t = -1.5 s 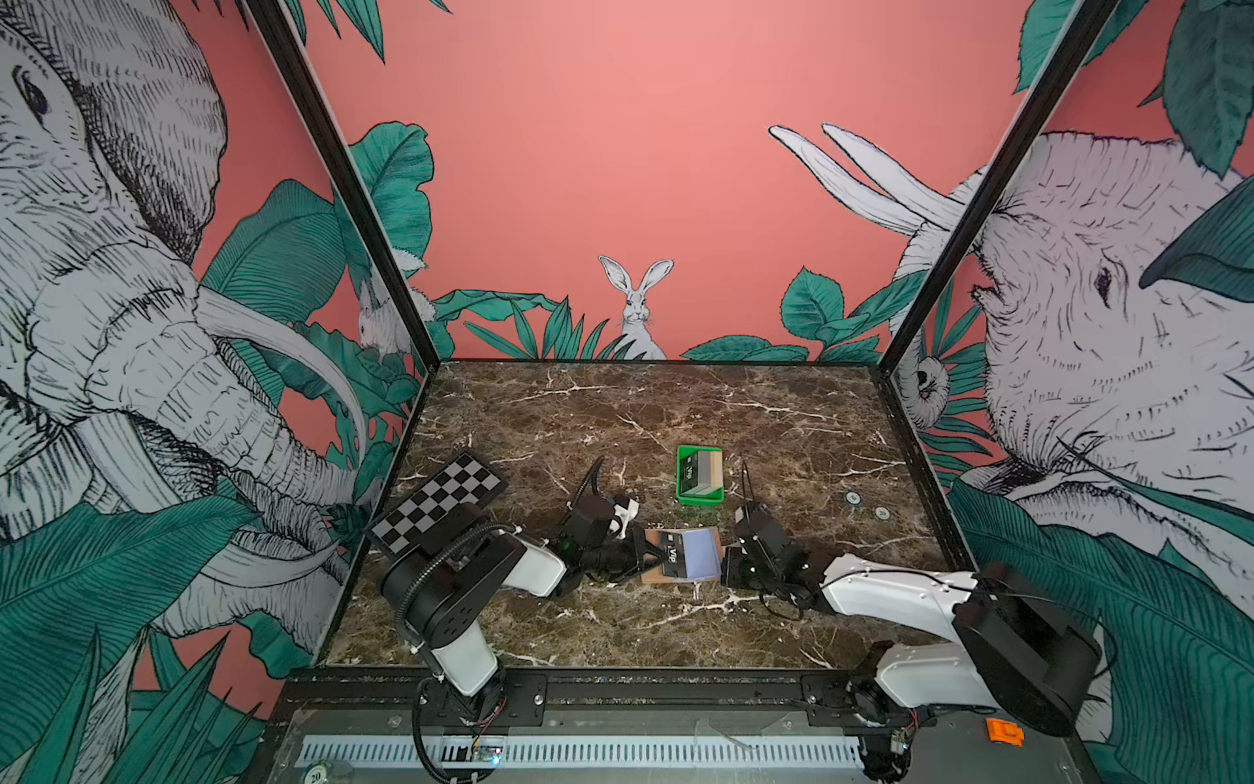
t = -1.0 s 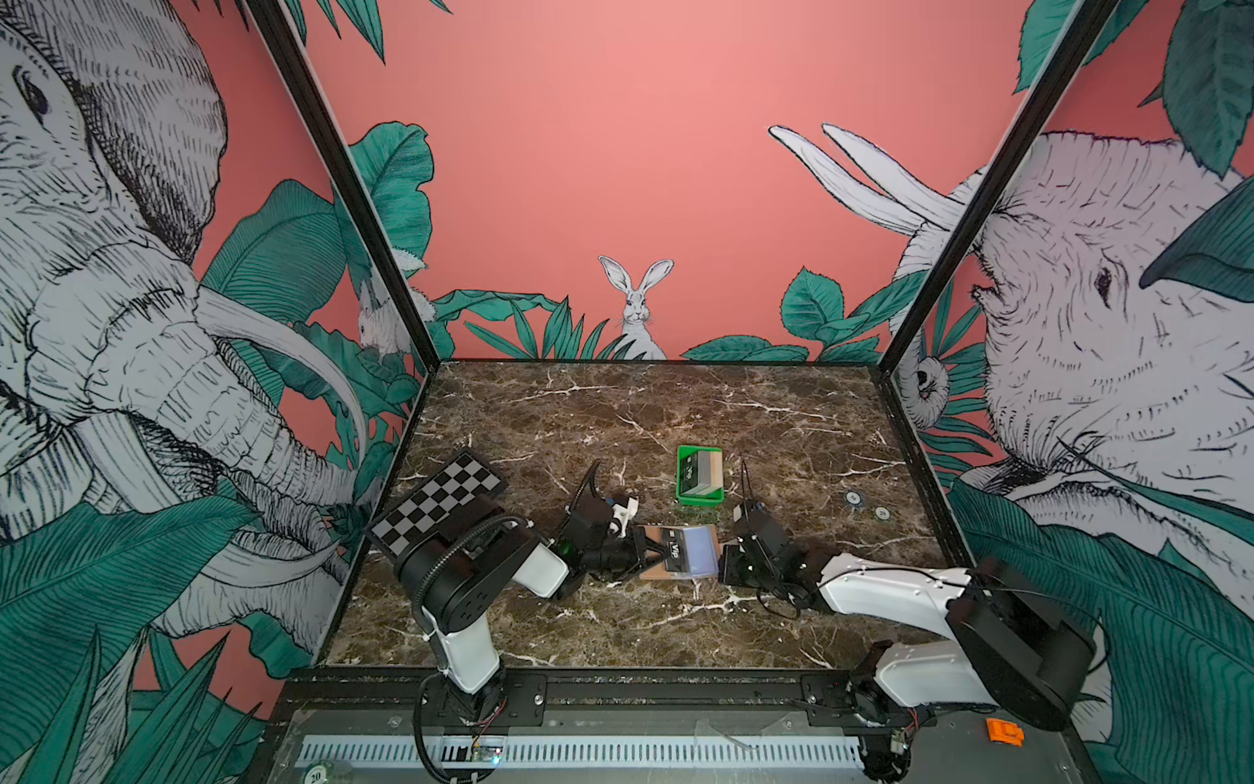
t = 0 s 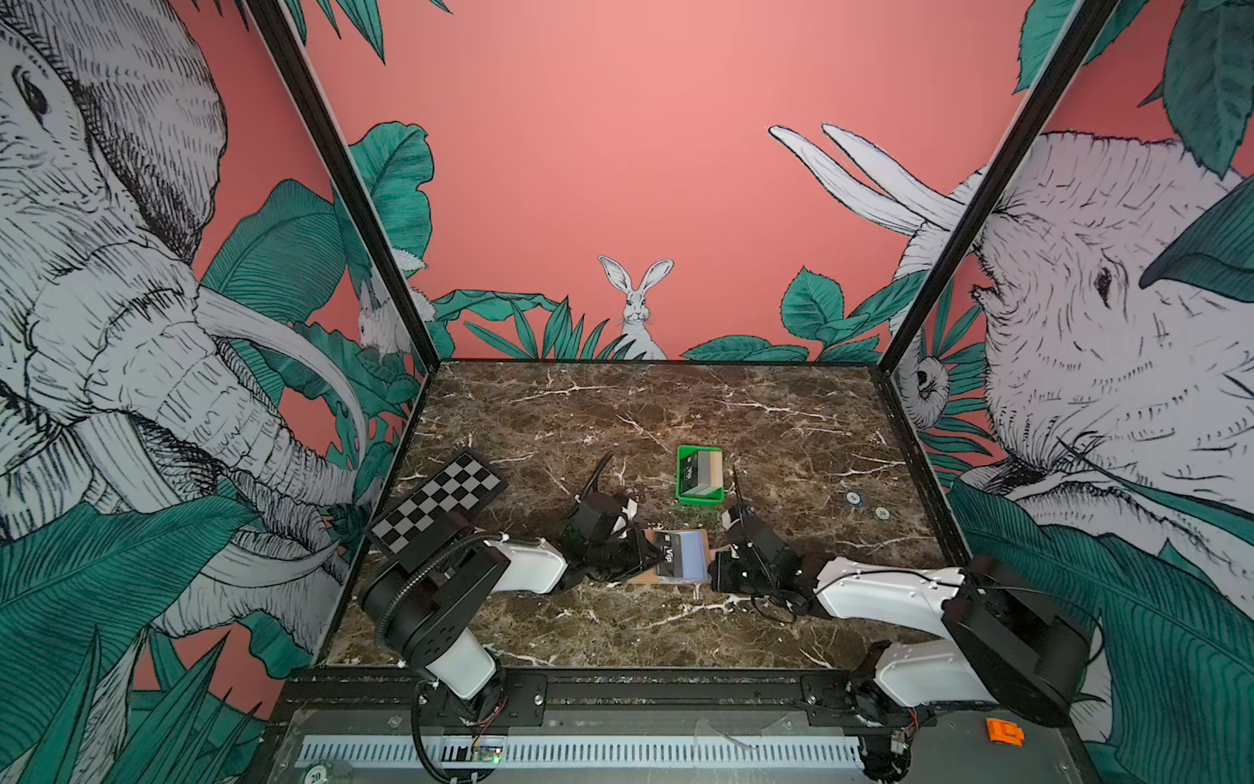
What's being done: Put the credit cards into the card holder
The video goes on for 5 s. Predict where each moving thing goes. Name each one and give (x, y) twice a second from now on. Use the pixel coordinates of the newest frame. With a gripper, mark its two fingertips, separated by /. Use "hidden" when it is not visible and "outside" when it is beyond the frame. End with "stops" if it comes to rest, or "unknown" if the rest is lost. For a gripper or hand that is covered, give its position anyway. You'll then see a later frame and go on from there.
robot's left gripper: (661, 560)/(664, 559) (646, 567)/(655, 564) (641, 563)/(650, 560) (631, 564)/(645, 561) (636, 562)/(650, 559) (647, 558)/(658, 554) (656, 553)/(666, 549) (651, 562)/(661, 558) stops
robot's right gripper: (701, 572)/(702, 572) (698, 573)/(700, 574) (692, 569)/(695, 569) (684, 559)/(688, 560) stops

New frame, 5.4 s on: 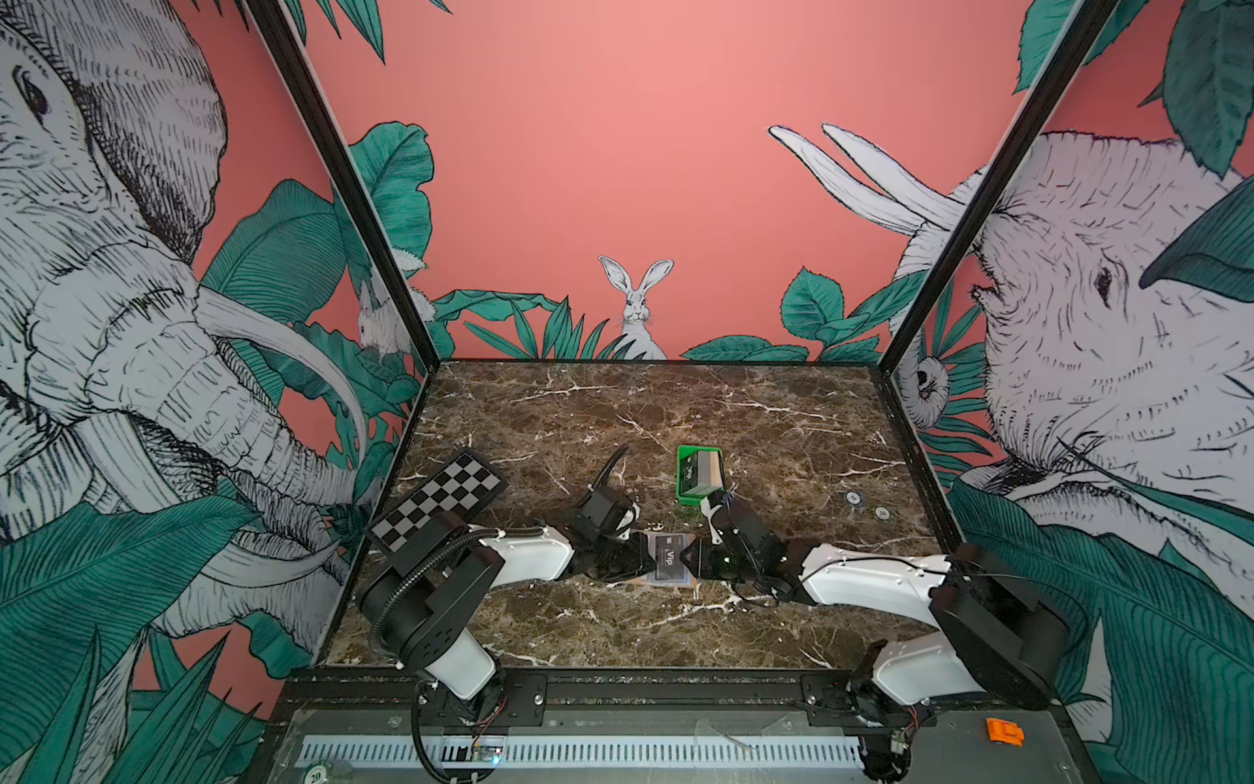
black credit card: (668, 559) (668, 559) (668, 559) (668, 557) hidden hidden (637, 557) stops
robot's left gripper: (654, 568)/(654, 567) (654, 568)/(654, 568) (654, 568)/(654, 568) (654, 568)/(656, 567) (637, 546)/(641, 545) (601, 539)/(608, 535) (602, 536)/(610, 534) (613, 524)/(621, 522) (639, 506)/(649, 505) (645, 496)/(656, 495) (652, 495)/(661, 496)
robot's right gripper: (674, 559)/(682, 560) (671, 559)/(678, 560) (670, 561)/(677, 562) (665, 563)/(672, 564) (648, 553)/(658, 554) (616, 545)/(631, 544) (621, 523)/(645, 521) (672, 502)/(700, 501) (691, 498)/(726, 495) (702, 496)/(737, 496) (701, 483)/(742, 488)

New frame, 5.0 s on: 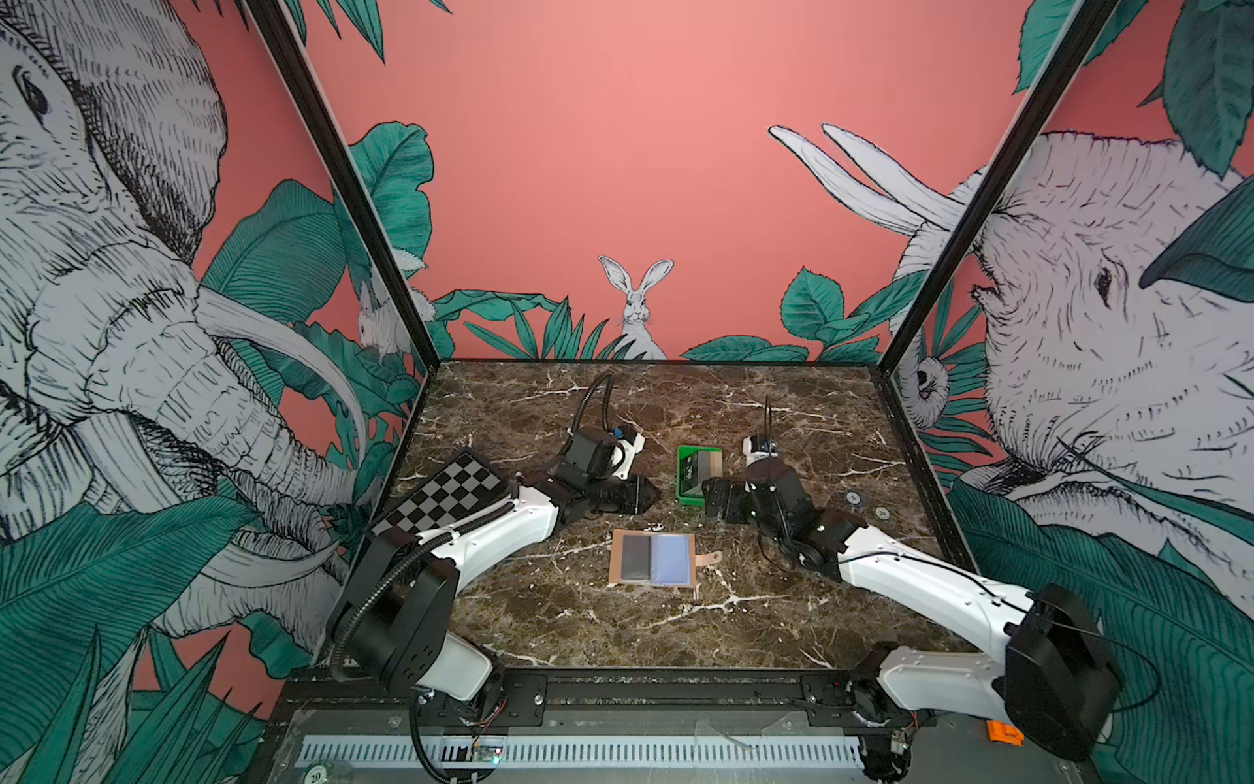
green plastic tray: (699, 474) (699, 474) (699, 474) (699, 474) (699, 474) (696, 480) (690, 492) (684, 506) stops
black credit card: (690, 472) (690, 472) (690, 472) (690, 472) (690, 472) (687, 479) (682, 491) (676, 504) stops
robot's left gripper: (652, 495)/(661, 496) (659, 491)/(668, 491) (666, 491)/(673, 491) (663, 492)/(670, 491) (656, 502)/(663, 501) (654, 511)/(661, 509) (653, 512)/(661, 510) (652, 513)/(659, 511) (635, 531)/(644, 530) (633, 545)/(642, 544) (642, 555)/(651, 553)
robot's right gripper: (701, 483)/(742, 488) (695, 476)/(736, 482) (685, 476)/(727, 481) (690, 477)/(729, 484) (685, 490)/(723, 494) (682, 496)/(719, 500) (673, 517)/(710, 520) (662, 527)/(697, 530) (660, 529)/(691, 534) (663, 532)/(695, 537) (670, 555)/(701, 559)

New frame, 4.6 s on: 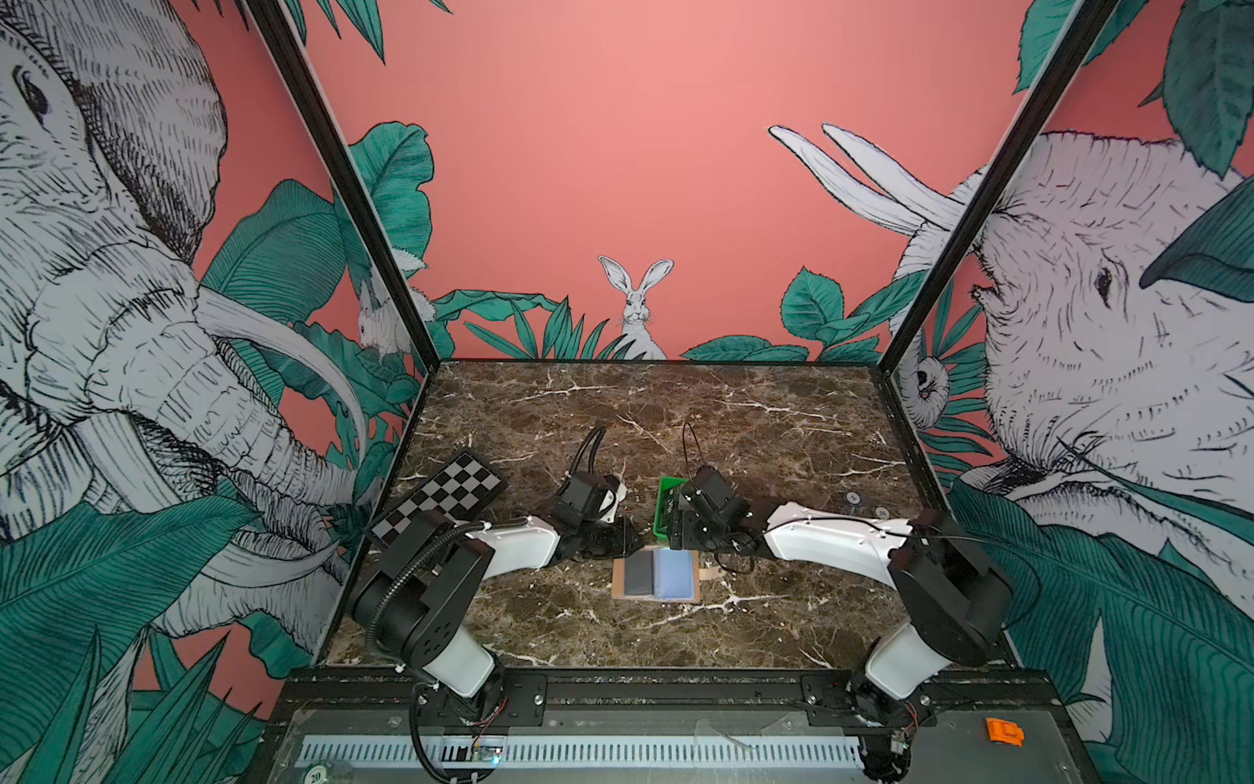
robot's left gripper: (635, 546)/(644, 545) (643, 557)/(652, 555) (649, 544)/(658, 543) (656, 515)/(664, 514) (660, 512)/(667, 511) (664, 509)/(671, 508) stops
robot's right gripper: (663, 532)/(695, 537) (671, 556)/(702, 560) (677, 536)/(711, 540) (677, 508)/(712, 515) (671, 511)/(705, 519) (674, 508)/(708, 517) (680, 512)/(713, 521) (677, 514)/(710, 522) (679, 505)/(713, 514) (682, 503)/(717, 510) (684, 492)/(703, 497)

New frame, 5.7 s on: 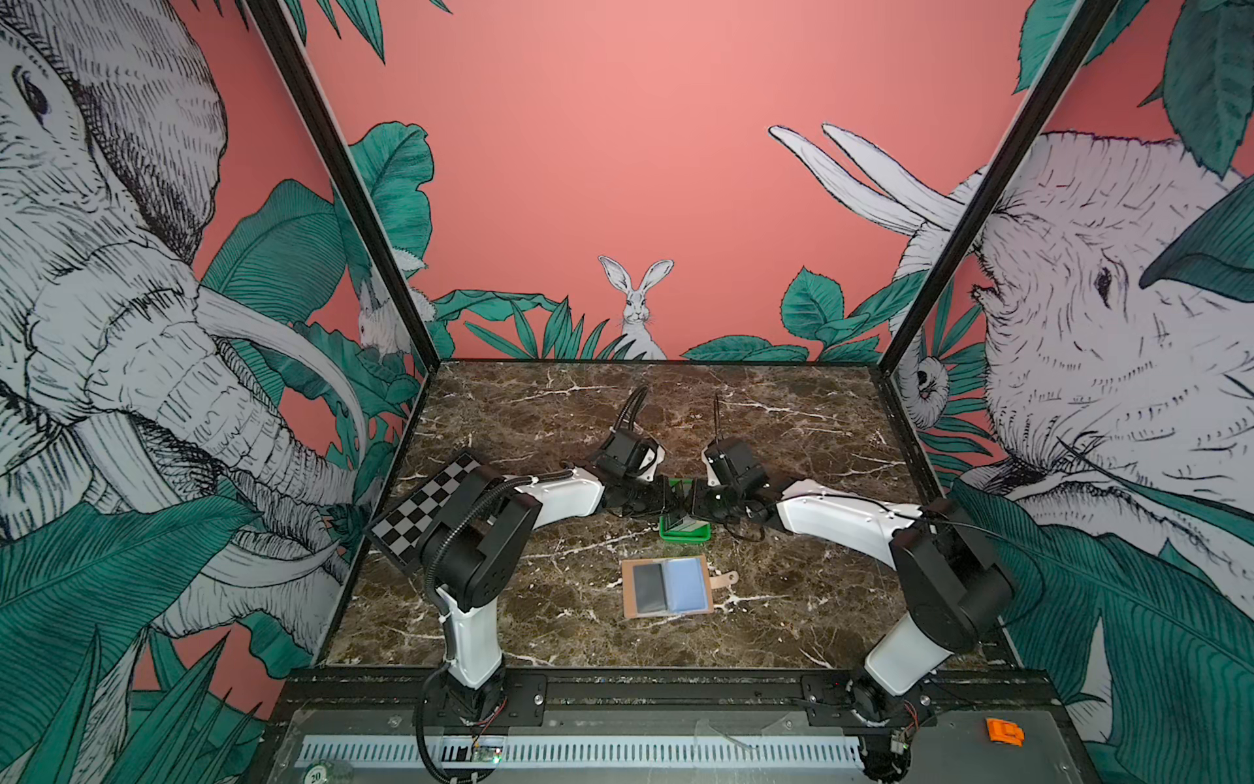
robot's left gripper: (673, 507)/(679, 506) (674, 506)/(680, 505) (669, 504)/(676, 503) (655, 510)/(664, 509) (646, 535)/(654, 535) (648, 536)/(655, 535) (653, 533)/(659, 533) (657, 523)/(662, 523) (674, 522)/(678, 521) (683, 515)/(686, 512) (688, 503)/(688, 502)
robot's right gripper: (679, 504)/(685, 506) (678, 507)/(679, 507) (682, 505)/(682, 505) (689, 498)/(689, 498) (689, 513)/(689, 513) (691, 528)/(691, 528) (696, 536)/(697, 536) (697, 538)/(697, 538) (708, 525)/(708, 525) (709, 516)/(709, 516) (712, 514)/(712, 514)

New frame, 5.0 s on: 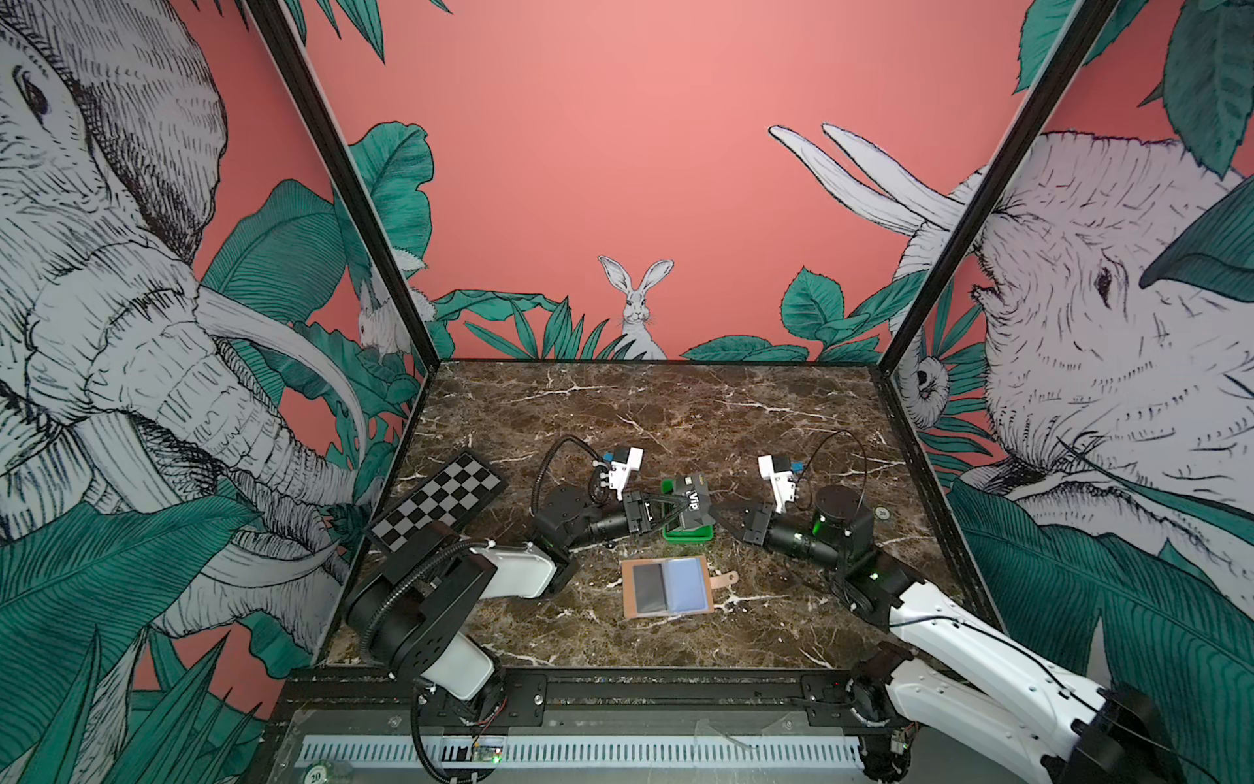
black credit card: (694, 502) (686, 515) (672, 542) (666, 570) (661, 574) stops
robot's left gripper: (688, 503)/(688, 502) (680, 512)/(680, 512) (662, 548)/(662, 548) (661, 572)/(661, 572) (656, 576)/(656, 576) (655, 578)/(655, 578) stops
robot's right gripper: (712, 514)/(712, 514) (717, 525)/(720, 526) (718, 563)/(722, 563) (709, 576)/(713, 576) (701, 575)/(706, 576) (700, 583)/(705, 583) stops

